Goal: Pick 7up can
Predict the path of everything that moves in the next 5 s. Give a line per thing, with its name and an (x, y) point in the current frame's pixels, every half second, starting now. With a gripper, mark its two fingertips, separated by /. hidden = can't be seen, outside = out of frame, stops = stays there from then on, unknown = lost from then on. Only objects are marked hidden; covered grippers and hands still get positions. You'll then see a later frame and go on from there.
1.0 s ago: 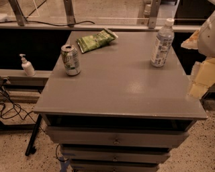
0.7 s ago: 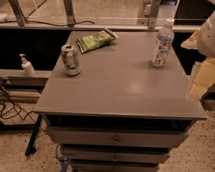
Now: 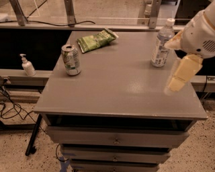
green and silver 7up can: (71, 60) (71, 60) (71, 60) (71, 60) (71, 60) (71, 60) (71, 60) (71, 60) (71, 59) (77, 53) (83, 36)
robot gripper: (169, 92)/(165, 45) (150, 88)/(149, 44) (131, 85)/(133, 42) (112, 81)/(118, 42) (92, 78)/(104, 43) (75, 75)/(91, 43) (62, 69)/(82, 41) (59, 66)/(76, 44) (58, 61)/(67, 50) (64, 53)/(71, 45) (69, 35)/(76, 28)

